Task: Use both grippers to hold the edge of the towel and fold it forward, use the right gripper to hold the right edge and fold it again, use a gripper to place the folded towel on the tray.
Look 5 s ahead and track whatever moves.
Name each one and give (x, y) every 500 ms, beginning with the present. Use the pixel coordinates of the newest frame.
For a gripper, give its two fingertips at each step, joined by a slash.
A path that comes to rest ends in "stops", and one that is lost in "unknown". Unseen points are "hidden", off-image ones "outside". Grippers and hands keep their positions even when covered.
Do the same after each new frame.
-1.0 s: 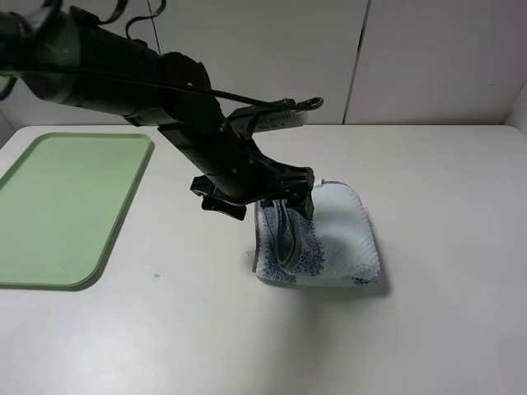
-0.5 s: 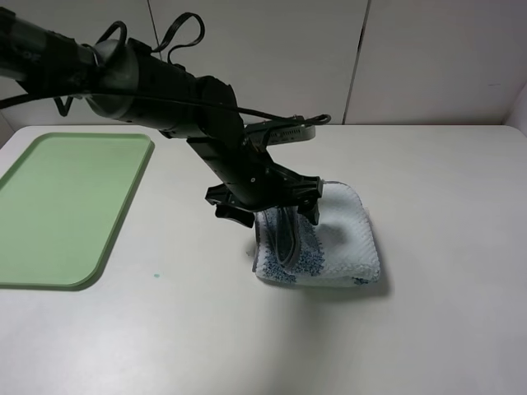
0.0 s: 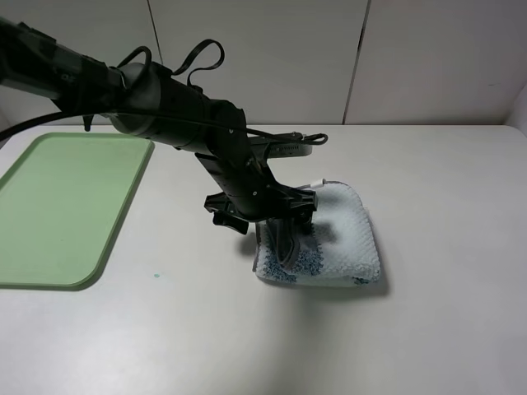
folded blue and white towel: (315, 235) (317, 235) (315, 234) (313, 234) (302, 234) (275, 225) (222, 203) (166, 192) (111, 180) (64, 173) (57, 181)
black gripper: (245, 233)/(310, 233) (252, 236)/(312, 236) (265, 237)/(300, 236) (278, 236)/(287, 235) (274, 222)/(285, 221) (254, 203)/(265, 203) (203, 179)/(214, 179) (148, 170)/(159, 170) (93, 161)/(105, 160) (45, 154)/(61, 154) (23, 157)/(63, 161)

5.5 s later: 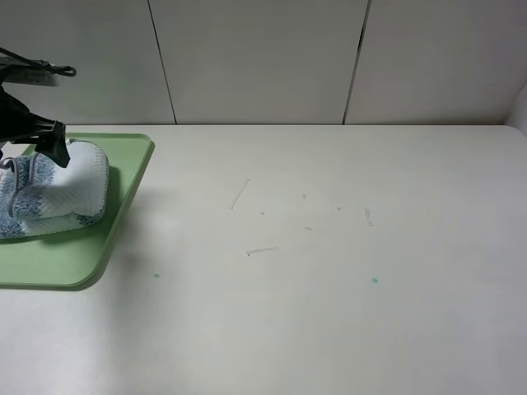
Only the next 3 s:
black gripper: (0, 160)/(65, 167) (0, 156)/(37, 158) outside outside outside outside outside

